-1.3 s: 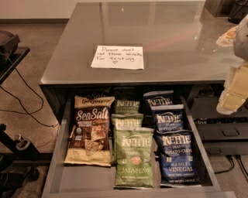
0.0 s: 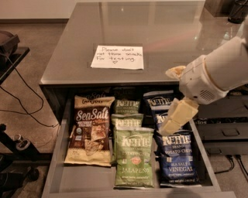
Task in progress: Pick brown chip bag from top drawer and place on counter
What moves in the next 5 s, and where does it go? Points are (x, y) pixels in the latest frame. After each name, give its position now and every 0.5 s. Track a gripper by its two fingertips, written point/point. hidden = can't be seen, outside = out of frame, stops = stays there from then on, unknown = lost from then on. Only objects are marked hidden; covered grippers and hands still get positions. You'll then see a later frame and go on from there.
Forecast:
robot gripper: (167, 73)/(162, 133) (152, 80)/(146, 139) (136, 87)/(131, 145) (118, 92)/(113, 149) (95, 93)/(89, 152) (96, 95)/(89, 152) (96, 98)/(90, 152) (95, 101)/(89, 152) (94, 105)/(89, 152) (94, 110)/(90, 152) (93, 117)/(89, 145)

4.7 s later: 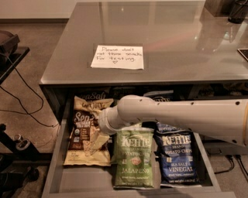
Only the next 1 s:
robot gripper: (94, 111)/(90, 152) (93, 118)/(89, 144) (93, 122)/(90, 140)

